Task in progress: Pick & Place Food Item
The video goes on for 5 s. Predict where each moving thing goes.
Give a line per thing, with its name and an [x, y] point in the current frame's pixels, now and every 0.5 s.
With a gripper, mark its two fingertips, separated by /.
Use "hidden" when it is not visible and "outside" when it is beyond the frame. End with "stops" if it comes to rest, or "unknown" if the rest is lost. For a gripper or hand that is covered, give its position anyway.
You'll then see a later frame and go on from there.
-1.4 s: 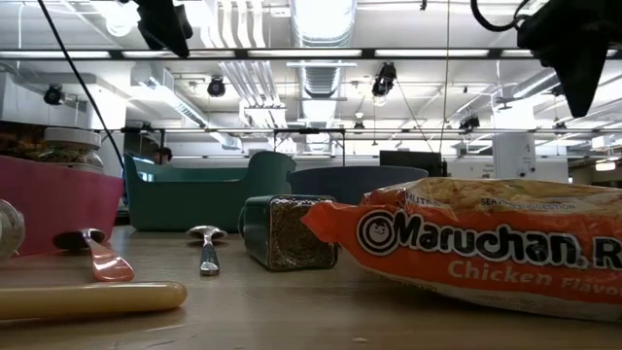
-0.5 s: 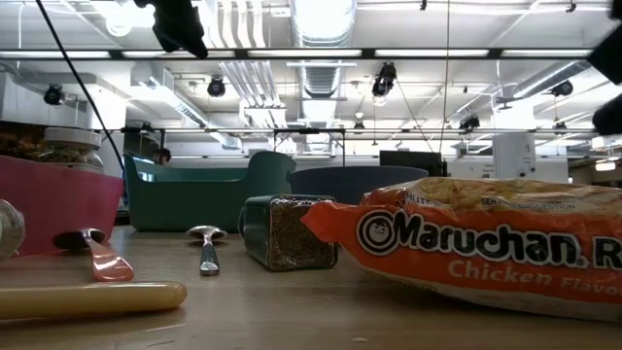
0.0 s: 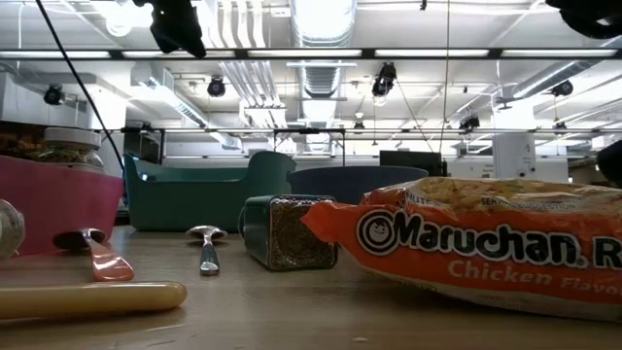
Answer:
red and white snack bag: hidden hidden hidden hidden hidden hidden hidden [573, 160] [527, 138] [496, 80] [481, 62]
robot's left gripper: [203, 56]/[197, 35] [203, 56]/[197, 35] [204, 56]/[198, 34] [203, 56]/[198, 34] [203, 56]/[198, 34] [216, 47]/[213, 23] [232, 43]/[231, 21] [237, 44]/[239, 23] [247, 42]/[250, 22] [274, 20]/outside [333, 23]/outside
robot's right gripper: outside outside outside outside outside outside outside [584, 111]/[584, 111] [533, 86]/[533, 86] [501, 28]/[501, 28] [480, 6]/[480, 6]

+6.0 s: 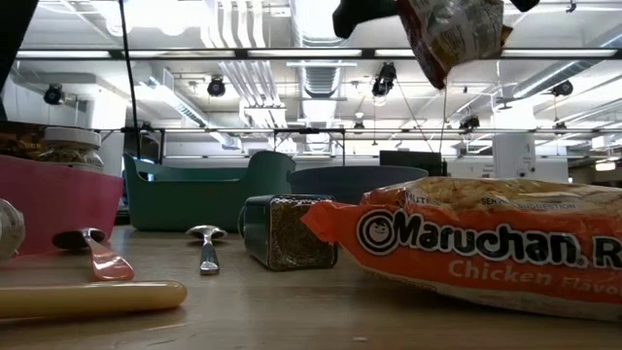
red and white snack bag: [453, 27] [451, 19] [448, 13] [439, 25] [396, 44] [301, 72] [222, 123] [213, 163] [217, 177] [217, 186] [219, 202]
robot's left gripper: [404, 8]/outside [407, 6]/outside outside outside [377, 14]/[377, 13] [286, 49]/[287, 49] [220, 97]/[221, 97] [215, 146]/[215, 147] [218, 160]/[219, 160] [216, 160]/[222, 162] [211, 160]/[228, 165]
robot's right gripper: outside outside outside outside outside outside/[437, 13] outside/[436, 15] stops

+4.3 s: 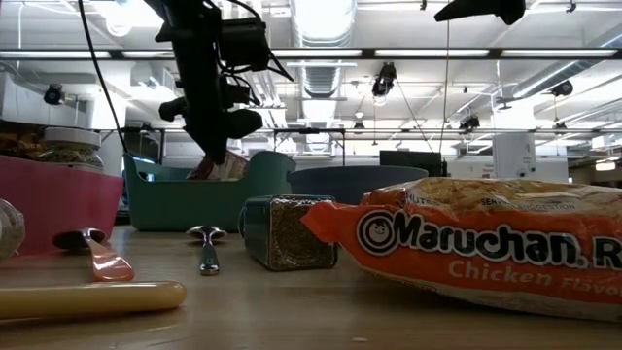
red and white snack bag: [217, 179] [218, 197] stops
green-handled utensil: hidden hidden hidden hidden hidden hidden hidden hidden hidden [491, 119] [429, 123]
robot's left gripper: [218, 160]/[220, 161] [213, 161]/[226, 165] [221, 144]/[242, 146] [231, 118]/[250, 113] [232, 117]/[250, 112] [231, 117]/[248, 113] [215, 123]/[232, 120] [212, 123]/[229, 121] [211, 124]/[227, 121] [217, 125]/[236, 117] [228, 120]/[248, 106]
robot's right gripper: outside/[435, 18] outside/[435, 18] outside/[444, 37] [509, 56]/[508, 104] outside/[579, 173] outside/[597, 233] outside outside [554, 186]/[553, 186] [457, 112]/[457, 113] [412, 121]/[413, 121]

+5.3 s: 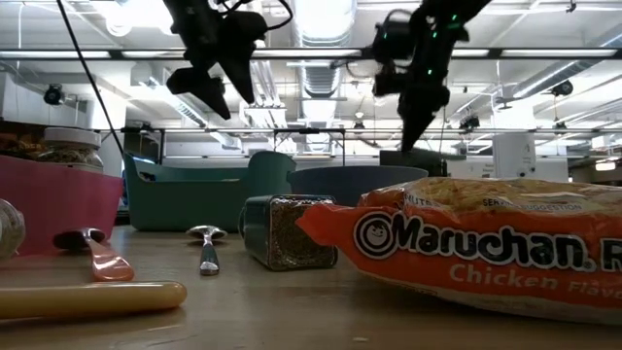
robot's left gripper: [228, 118]/[250, 103] [229, 117]/[251, 101] [230, 117]/[251, 101] [229, 117]/[250, 102] [229, 117]/[251, 101] [226, 118]/[248, 103] [212, 113]/[238, 95] [196, 102]/[224, 78] [190, 77]/[216, 38] [209, 41]/outside [209, 59]/[245, 15]
robot's right gripper: [403, 151]/[403, 151] [404, 190]/[404, 190] [401, 208]/[401, 208] [404, 216]/[404, 216] [404, 216]/[405, 217] [405, 203]/[412, 206] [395, 128]/[409, 138] [410, 106]/[424, 118] [465, 57]/[473, 86] [543, 66]/[558, 110] [556, 87]/[578, 142]

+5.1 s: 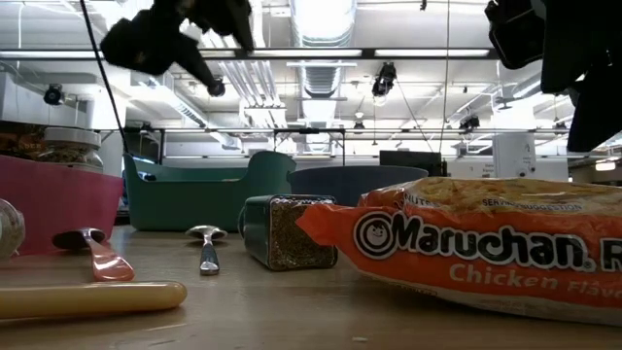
black-handled metal spoon: [208, 249] [208, 249] [208, 249] [211, 248] [215, 247] [195, 244] [182, 234] [202, 190] [229, 121] hidden hidden
robot's left gripper: [214, 84]/[248, 49] [191, 160]/[218, 151] [186, 212]/[214, 208] [194, 240]/[223, 238] [197, 250]/[225, 249] [204, 255]/[208, 255] [222, 237]/[223, 237] [233, 204]/[233, 204] [259, 93]/[259, 93] outside outside
robot's right gripper: [552, 94]/[577, 147] [539, 70]/[565, 127] [537, 62]/[563, 121] [541, 56]/[565, 118] [550, 44]/[570, 111] [560, 41]/[576, 110] [565, 40]/[579, 110] [545, 21]/[558, 93] outside/[457, 18] outside outside

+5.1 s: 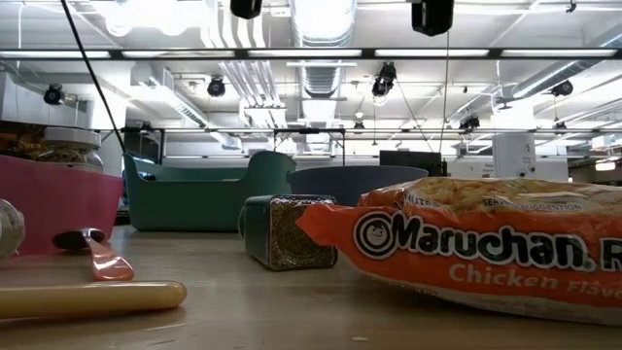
black-handled metal spoon: hidden hidden hidden hidden hidden [380, 21] [399, 109] [400, 166] hidden hidden hidden
robot's left gripper: outside outside outside outside outside outside [264, 4]/outside [264, 10]/outside [265, 16]/outside stops
robot's right gripper: outside outside outside outside outside [381, 34]/[381, 34] [400, 119]/[400, 119] [415, 184]/[415, 184] [420, 210]/[420, 210] stops

